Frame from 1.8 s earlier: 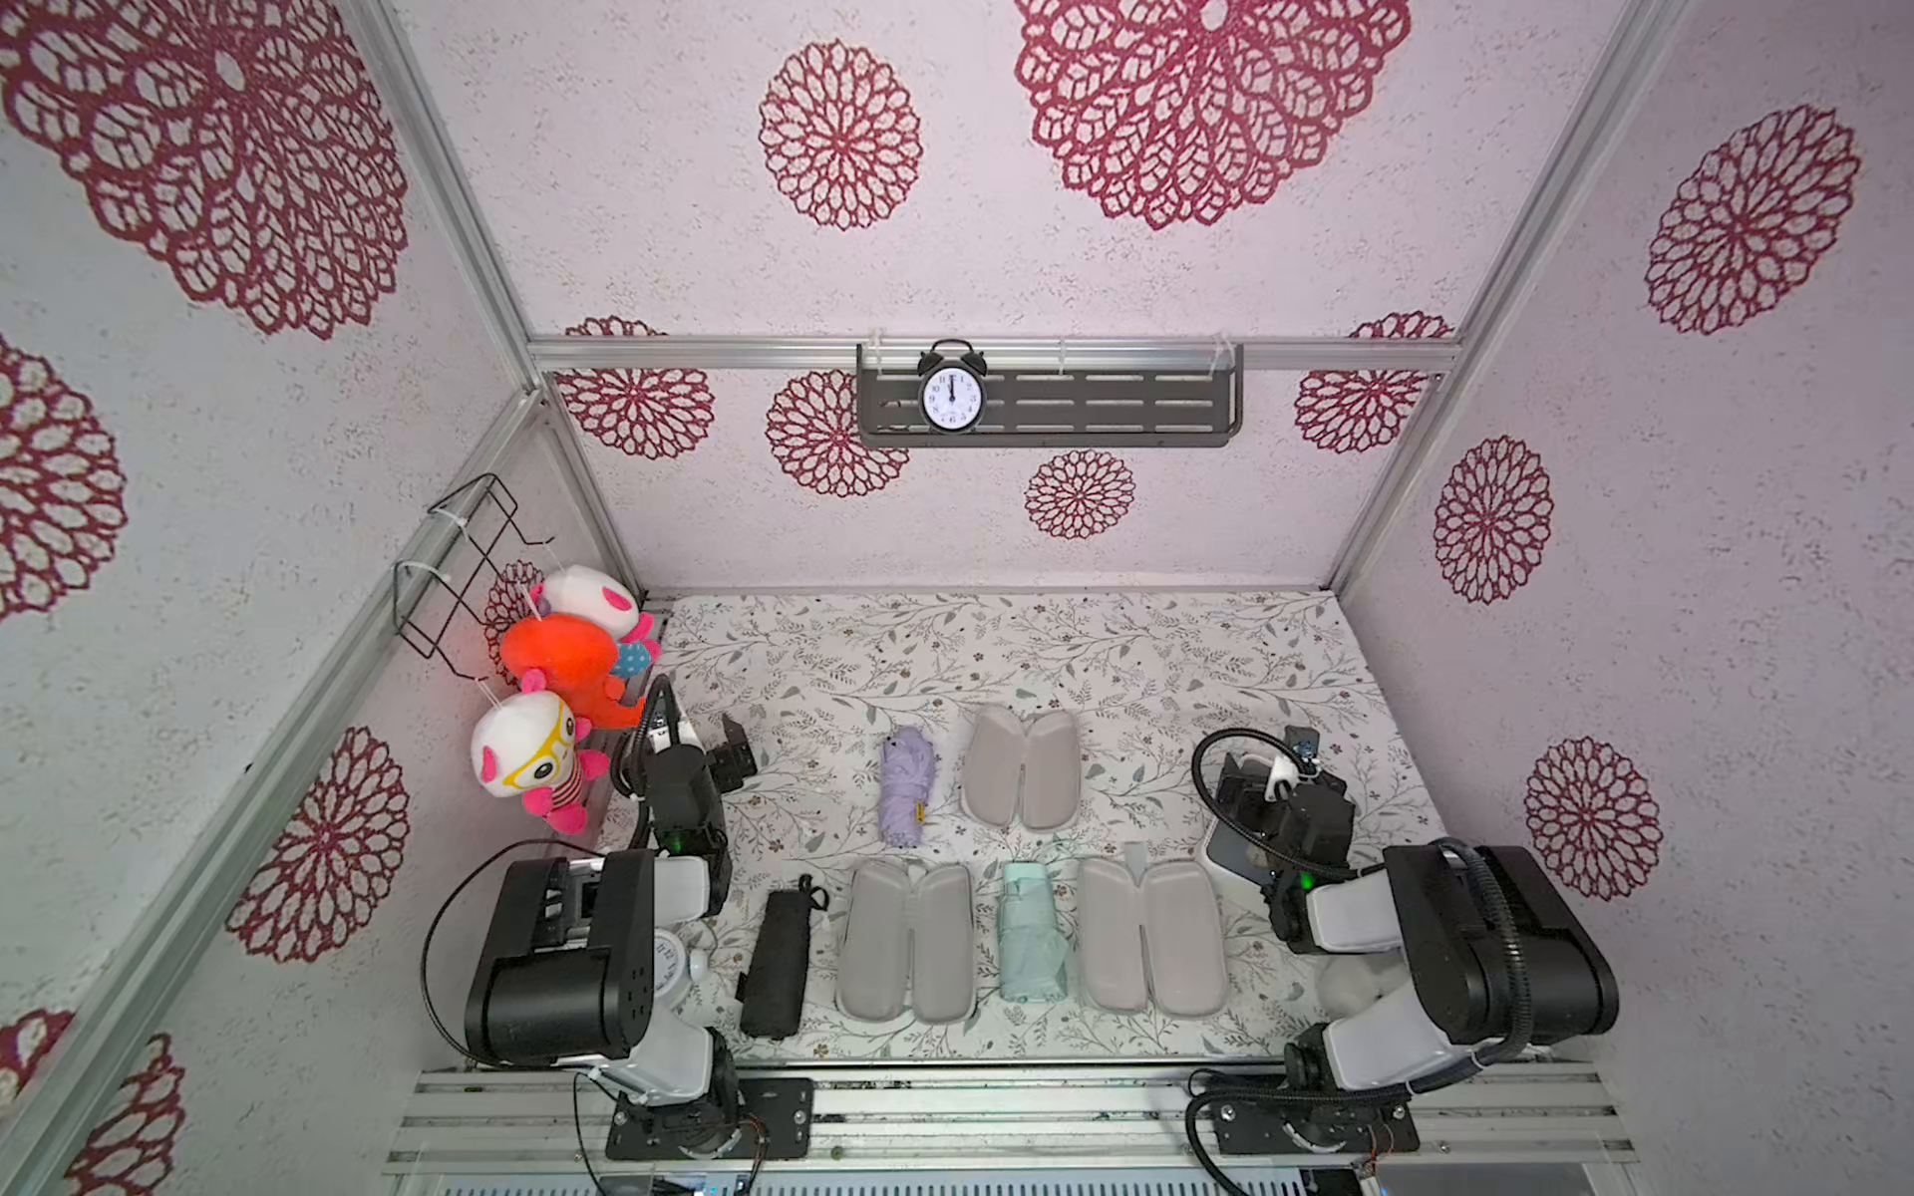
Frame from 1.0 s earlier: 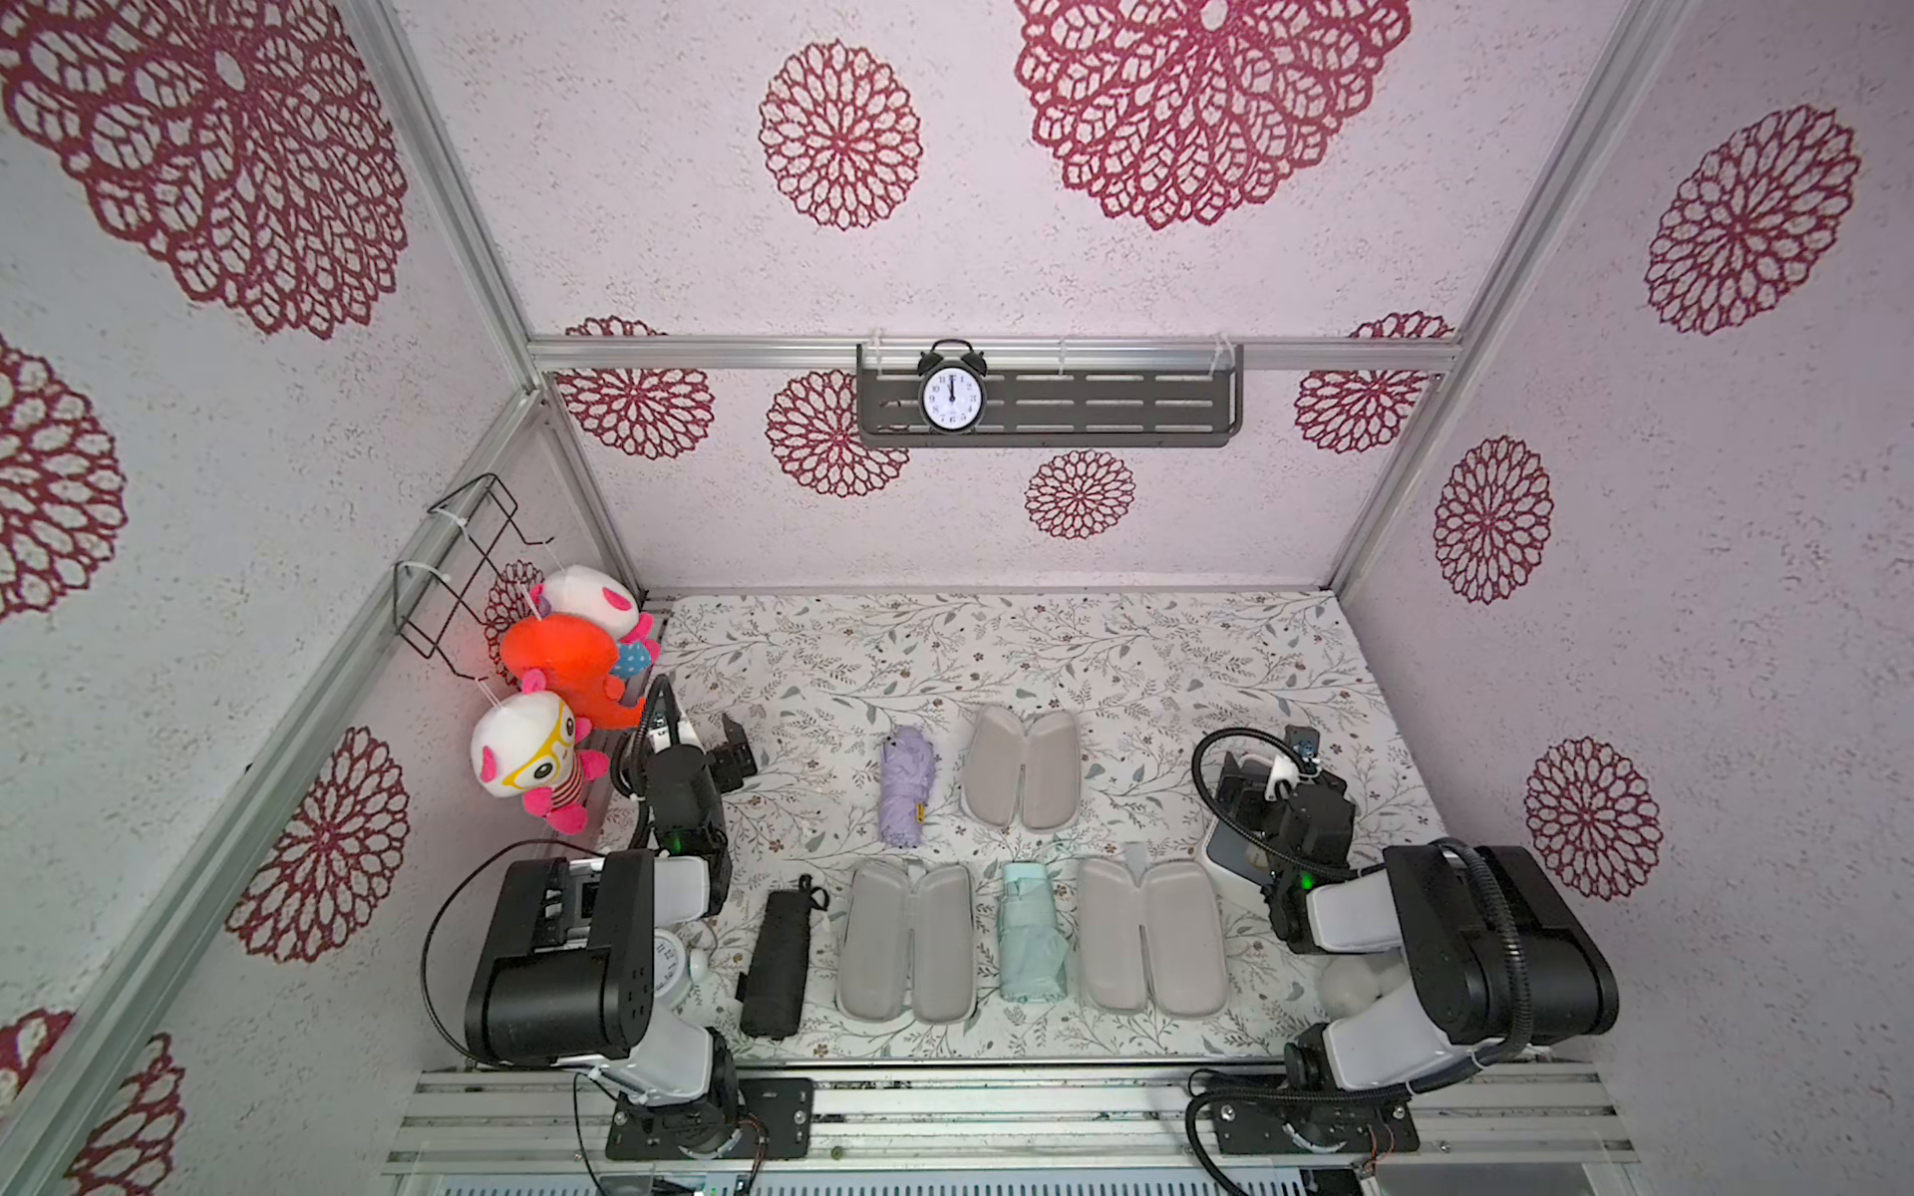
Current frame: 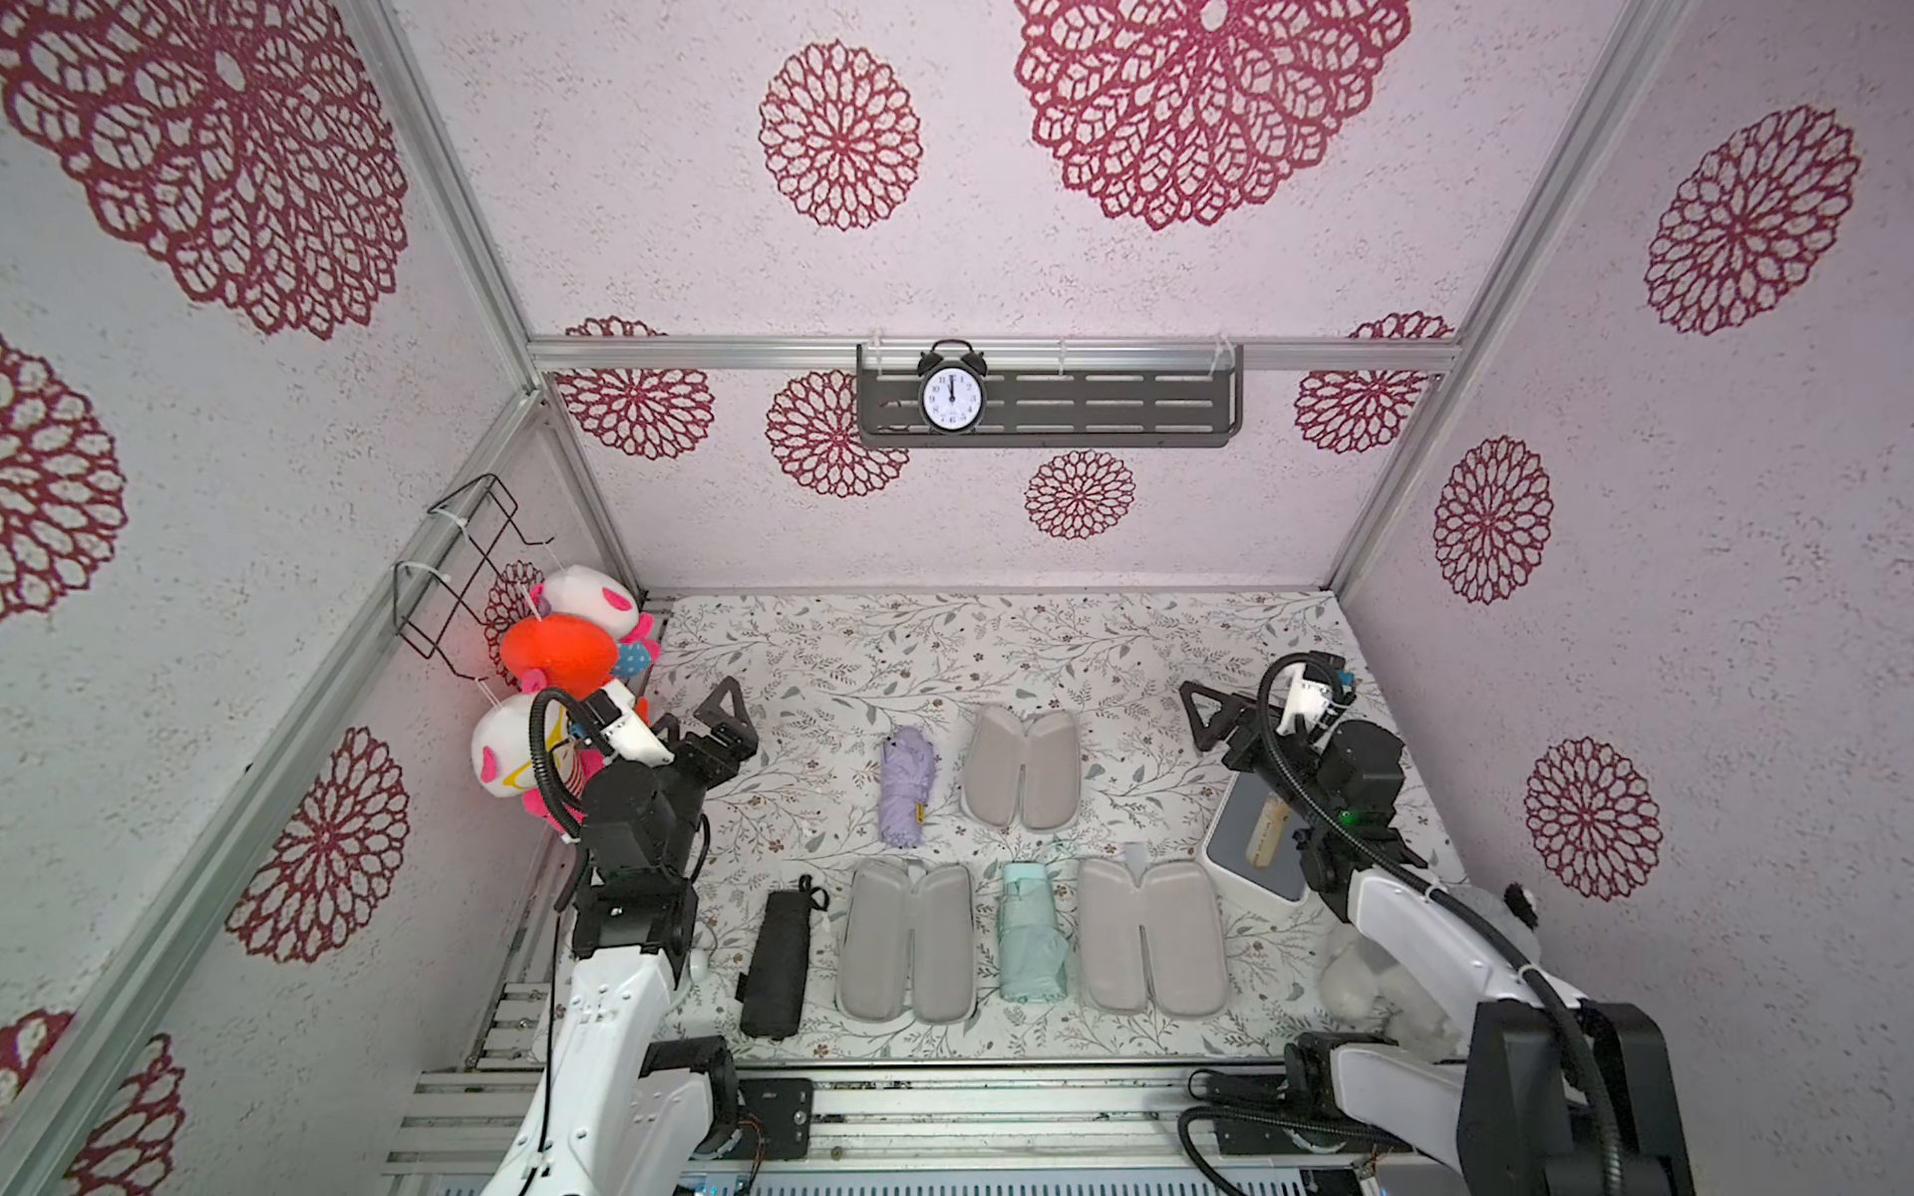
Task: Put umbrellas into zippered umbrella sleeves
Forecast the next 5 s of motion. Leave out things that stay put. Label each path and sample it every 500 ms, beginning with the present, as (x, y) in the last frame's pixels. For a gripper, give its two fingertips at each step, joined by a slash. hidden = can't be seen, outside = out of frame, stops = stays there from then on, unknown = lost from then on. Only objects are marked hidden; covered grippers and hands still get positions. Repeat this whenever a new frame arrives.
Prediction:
black folded umbrella: (777, 960) (777, 960) (777, 960) (777, 960) (777, 963) (777, 963) (796, 920) (849, 920) (877, 941) (864, 963) (861, 963)
robot's left gripper: (675, 716)/(733, 682) (762, 848)/(825, 814) (745, 941)/(803, 911) (758, 958)/(815, 931) (740, 974)/(808, 943) (745, 978)/(807, 949) (758, 941)/(795, 925) (852, 898)/(889, 895) (861, 927)/(897, 925) (843, 949)/(886, 947) (823, 920)/(881, 917)
robot's right gripper: (1185, 685)/(1230, 696) (1111, 731)/(1159, 726) (1107, 752)/(1151, 736) (1108, 760)/(1154, 745) (1103, 765)/(1148, 753) (1105, 765)/(1150, 751) (1105, 766)/(1151, 753) (1087, 774)/(1134, 763) (1080, 775)/(1129, 764) (1078, 777)/(1127, 766) (1039, 806)/(1088, 785)

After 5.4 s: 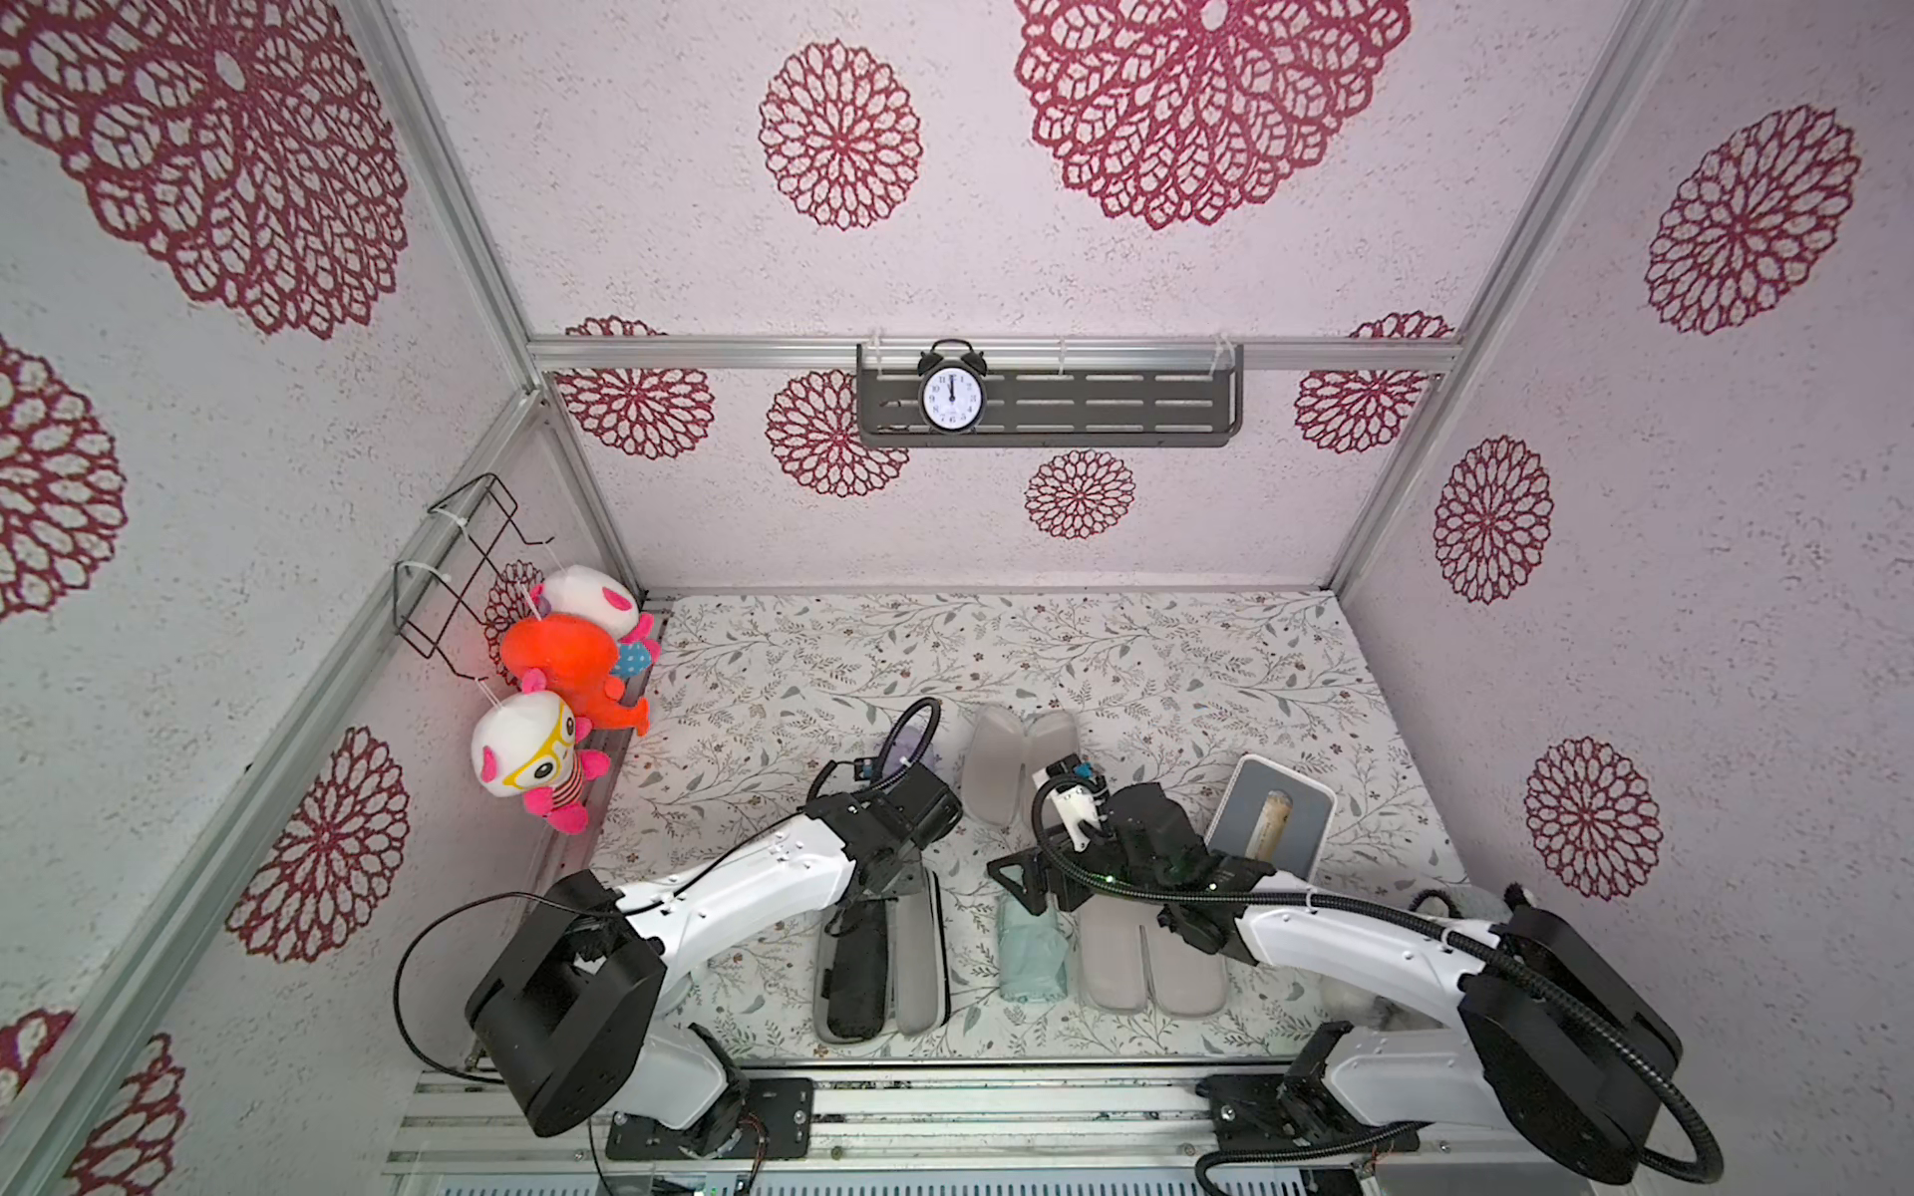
robot's left gripper: (857, 872)/(895, 868) (878, 895)/(898, 893) (881, 896)/(885, 895) (880, 905)/(883, 905) (865, 917)/(894, 913) (806, 952)/(835, 937) (823, 942)/(846, 930) (814, 946)/(850, 926) (777, 960)/(822, 930) (805, 955)/(851, 925) (836, 929)/(861, 913)
robot's right gripper: (991, 866)/(1038, 838) (970, 879)/(1018, 849) (959, 881)/(1005, 849) (950, 894)/(995, 862) (932, 894)/(973, 864) (945, 890)/(969, 874) (896, 906)/(918, 888) (872, 897)/(895, 880) (865, 910)/(892, 891) (853, 915)/(881, 894) (873, 888)/(901, 867)

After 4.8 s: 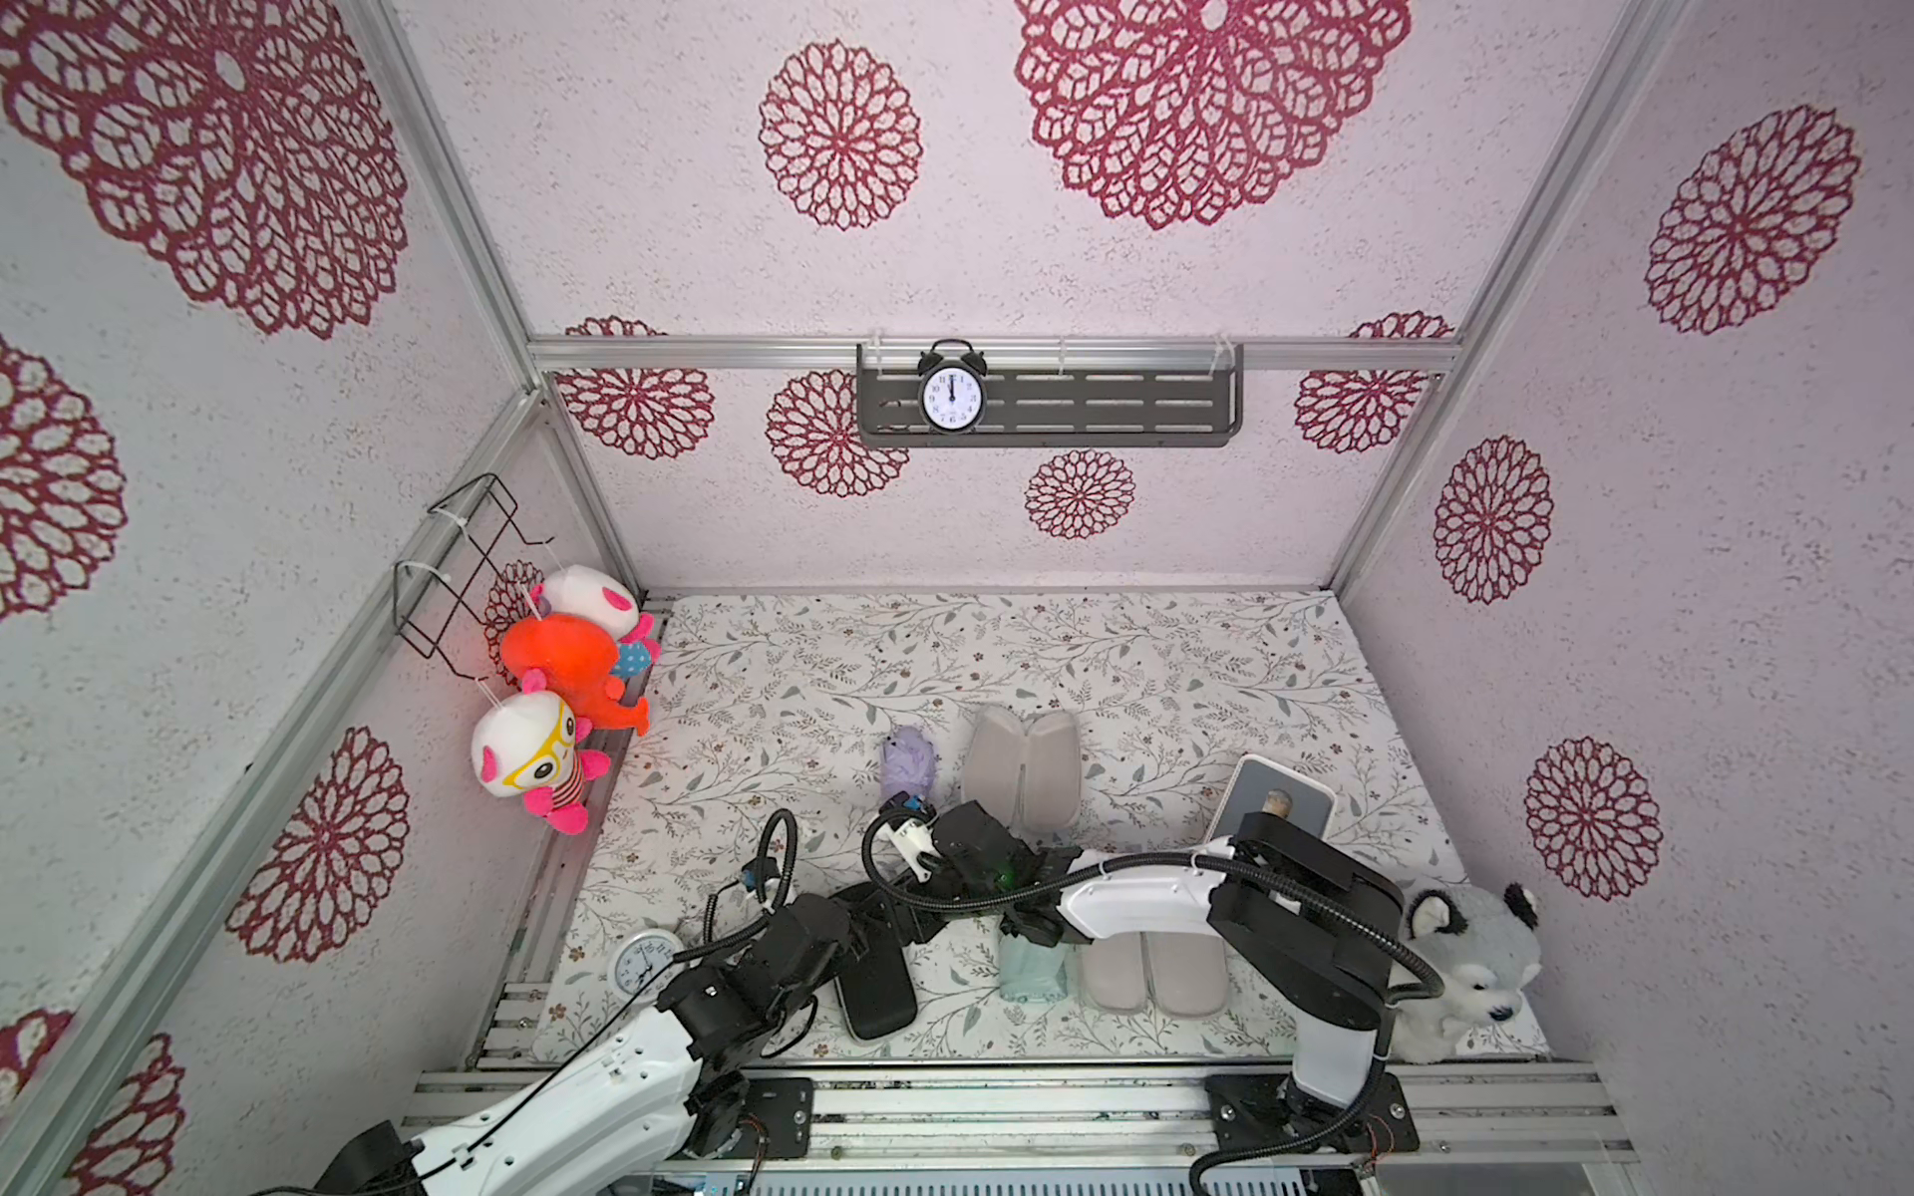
black zippered sleeve with grey lining: (870, 960) (879, 951) (891, 933) (887, 926) (883, 921) (878, 917) (874, 910) (869, 911) (867, 920) stops
robot's left gripper: (827, 938)/(860, 916) (840, 925)/(863, 909) (854, 908)/(872, 895) (859, 901)/(873, 890) (856, 892)/(867, 884) (852, 888)/(871, 874) (846, 893)/(878, 871) (847, 884)/(880, 861) (835, 903)/(871, 878) (844, 903)/(890, 871) (848, 898)/(874, 881)
robot's right gripper: (857, 912)/(884, 891) (904, 902)/(936, 884) (885, 920)/(917, 904) (880, 909)/(909, 902) (876, 903)/(899, 900) (882, 894)/(899, 892) (873, 890)/(891, 889) (870, 881)/(885, 881) (859, 895)/(870, 895) stops

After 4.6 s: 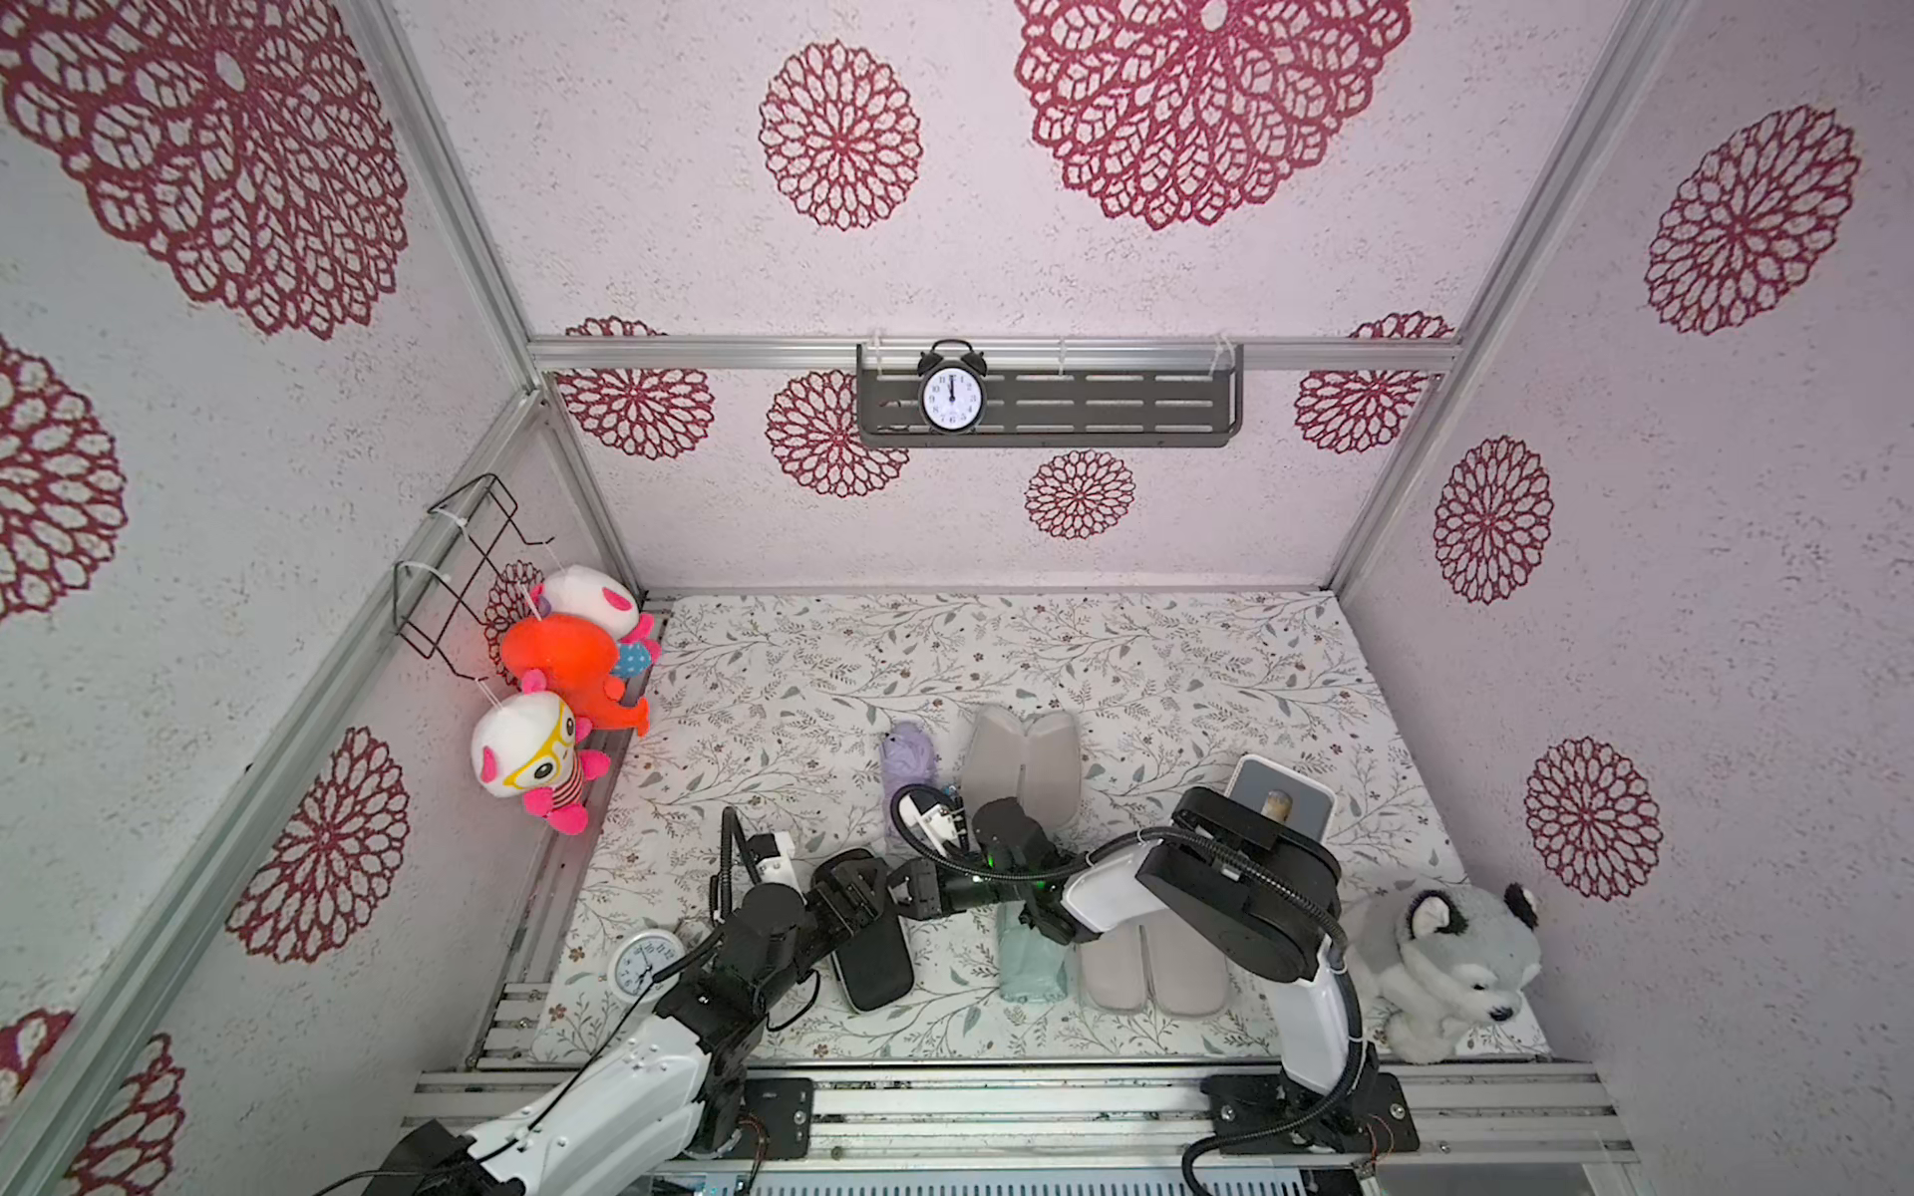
black zippered sleeve with grey lining: (864, 930) (876, 931) (887, 932) (896, 918) (908, 871) (932, 807) stops
robot's left gripper: (844, 901)/(889, 869) (848, 897)/(874, 881) (876, 883)/(888, 879) (892, 887)/(905, 884) (900, 819)/(910, 817) (933, 748)/(940, 748) stops
robot's right gripper: (862, 898)/(870, 897) (863, 900)/(875, 899) (879, 917)/(905, 903) (898, 874)/(926, 852) (983, 803)/(1013, 765) (1012, 811)/(1033, 767) (989, 784)/(999, 759) (985, 759)/(987, 756) (984, 800)/(1005, 748) stops

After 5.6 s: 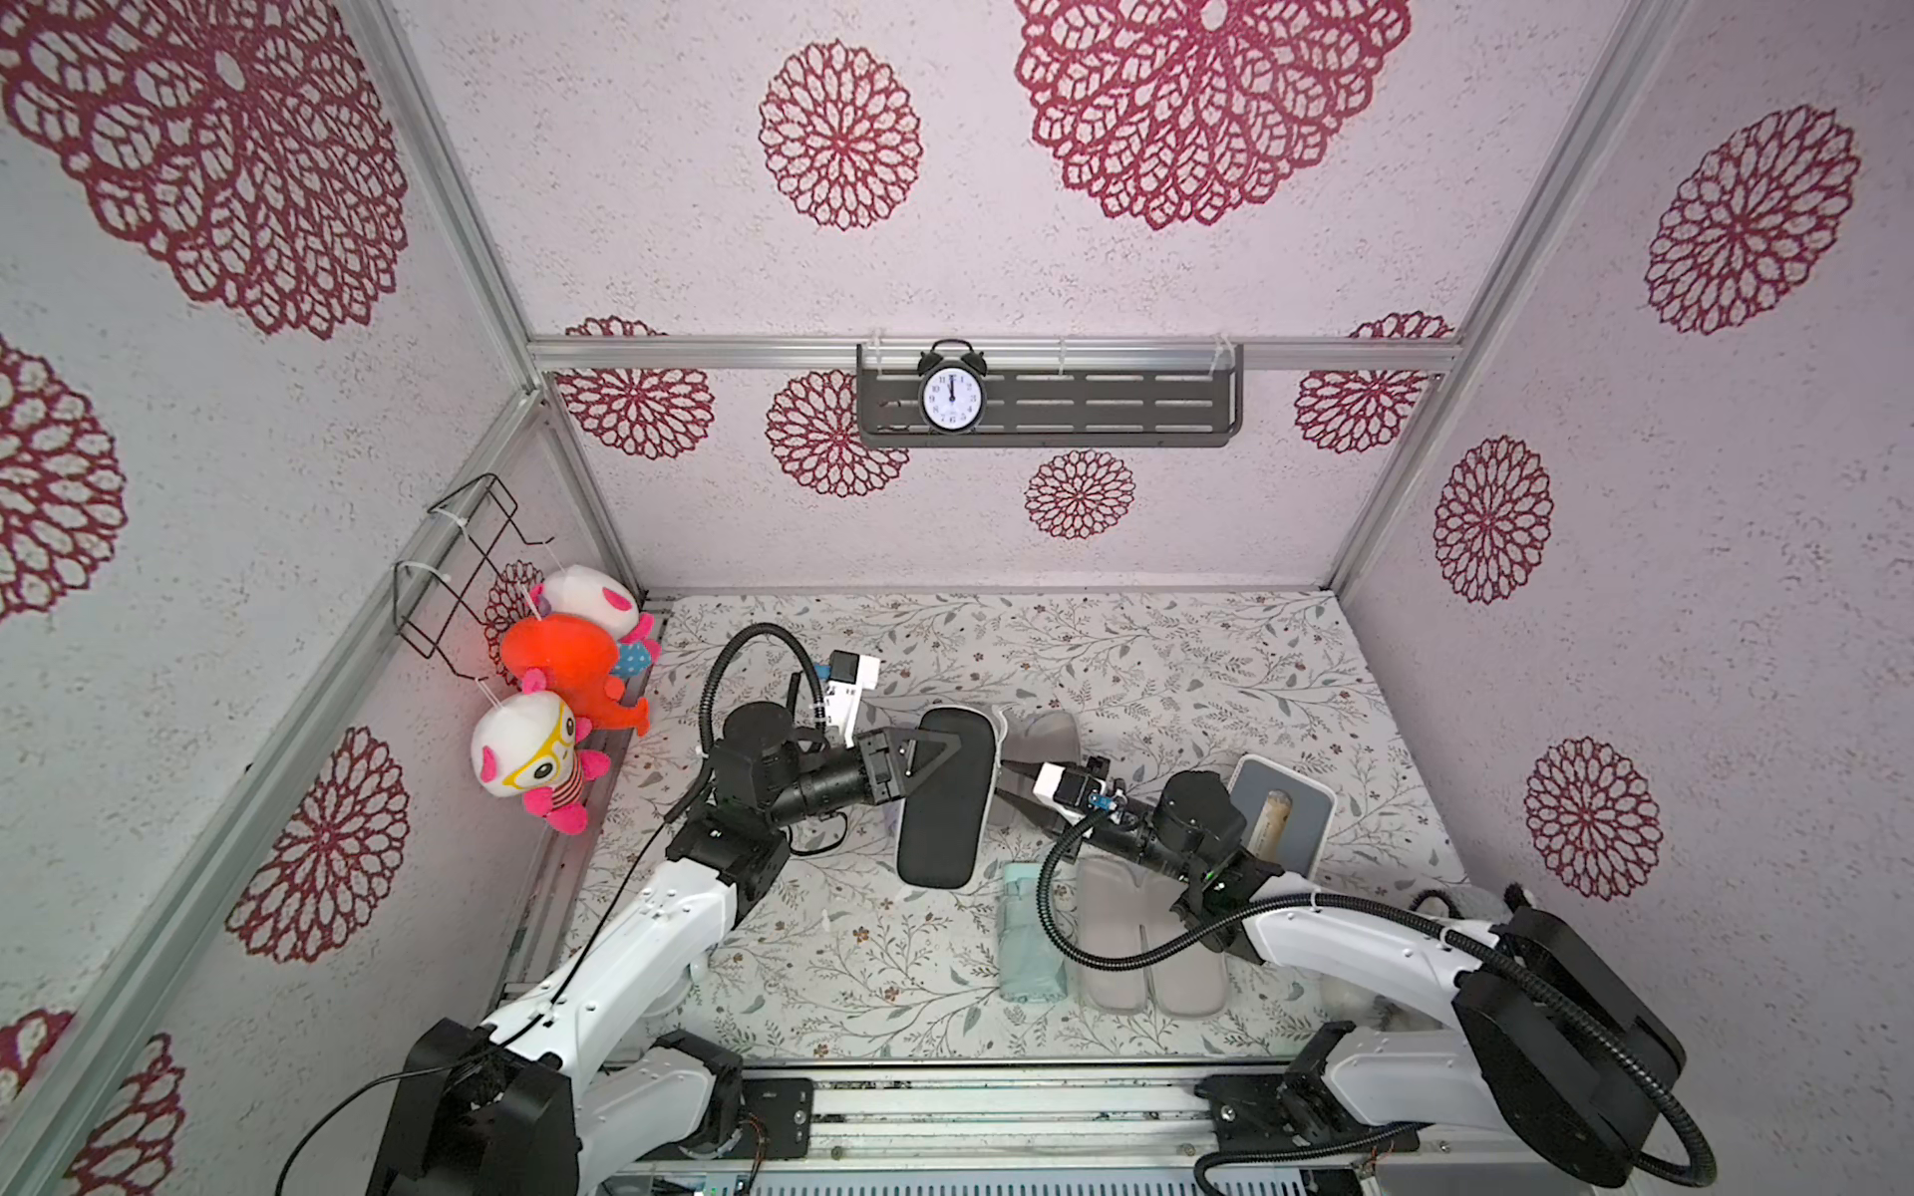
black zippered sleeve with grey lining: (948, 795) (948, 797) (949, 798) (950, 797) (946, 794) (942, 789) (937, 783) (922, 779) (903, 785) (892, 791) (880, 789)
robot's left gripper: (948, 743)/(956, 742) (949, 744)/(957, 742) (950, 744)/(957, 742) (952, 744)/(959, 741) (950, 738)/(958, 736) (941, 734)/(948, 731) (930, 730)/(939, 726) (906, 732)/(919, 727) (881, 734)/(895, 729) (865, 743)/(879, 738) (853, 744)/(867, 737)
robot's right gripper: (993, 787)/(1003, 762) (998, 775)/(1001, 769) (1000, 778)/(1001, 775) (995, 795)/(996, 792) (978, 831)/(978, 827) (970, 864)/(970, 861) (958, 883)/(959, 880) (938, 871)/(939, 869) (911, 878)/(912, 875) (900, 880)/(902, 877) (878, 886)/(879, 883)

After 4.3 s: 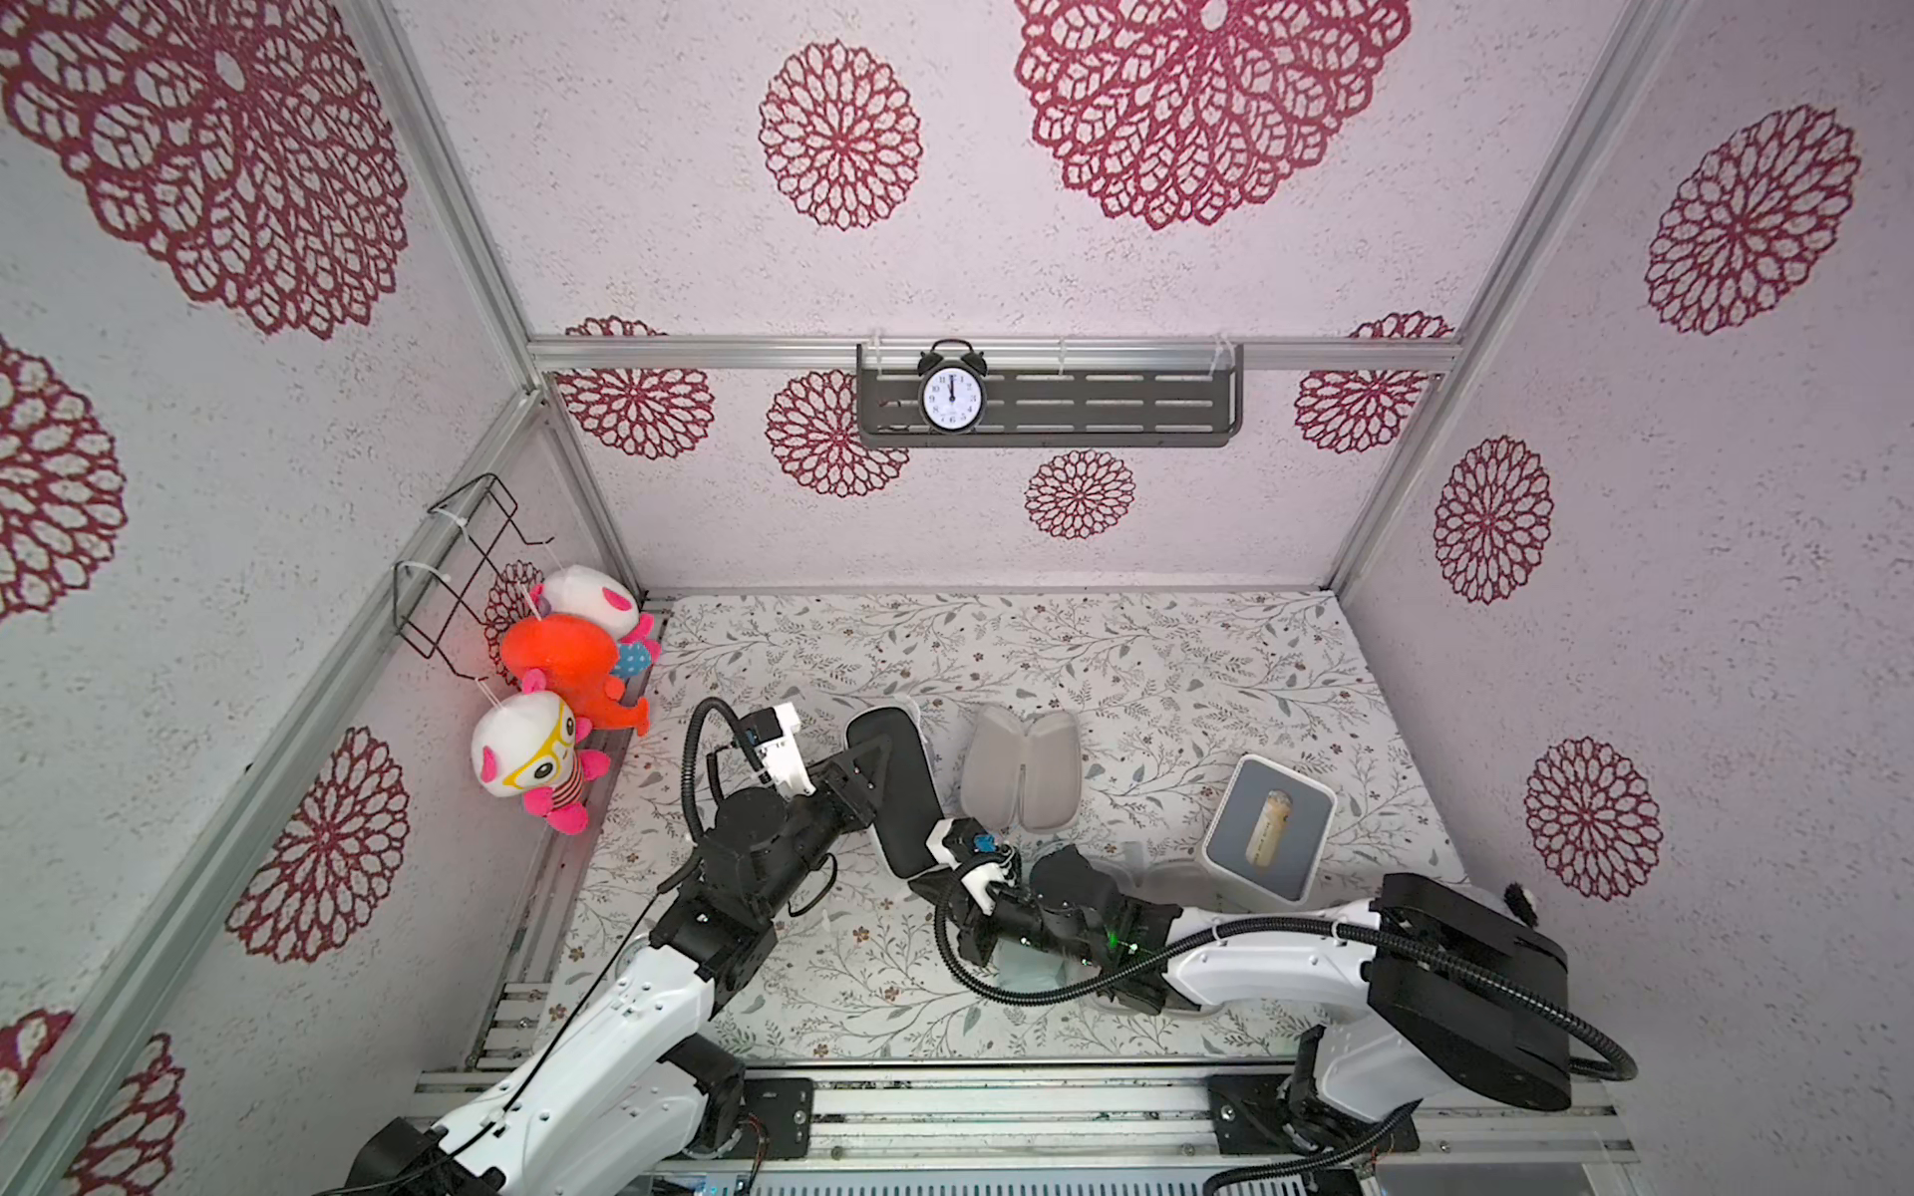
black zippered sleeve with grey lining: (897, 792) (885, 790) (872, 788) (863, 792) (868, 825) (882, 864) (890, 872) stops
robot's left gripper: (872, 745)/(886, 740) (855, 743)/(869, 737) (849, 744)/(863, 737) (832, 757)/(845, 751) (839, 807)/(853, 799) (858, 852)/(872, 842) (861, 889)/(887, 873) (834, 890)/(882, 867) (822, 839)/(878, 824) (849, 836)/(893, 828) (842, 860)/(879, 848)
robot's right gripper: (909, 883)/(911, 881) (890, 880)/(892, 877) (874, 878)/(876, 876) (839, 860)/(841, 857) (840, 899)/(842, 897) (853, 933)/(855, 932) (877, 925)/(879, 923) (929, 914)/(931, 912) (921, 901)/(965, 870) (930, 867)/(981, 840) (916, 866)/(961, 839)

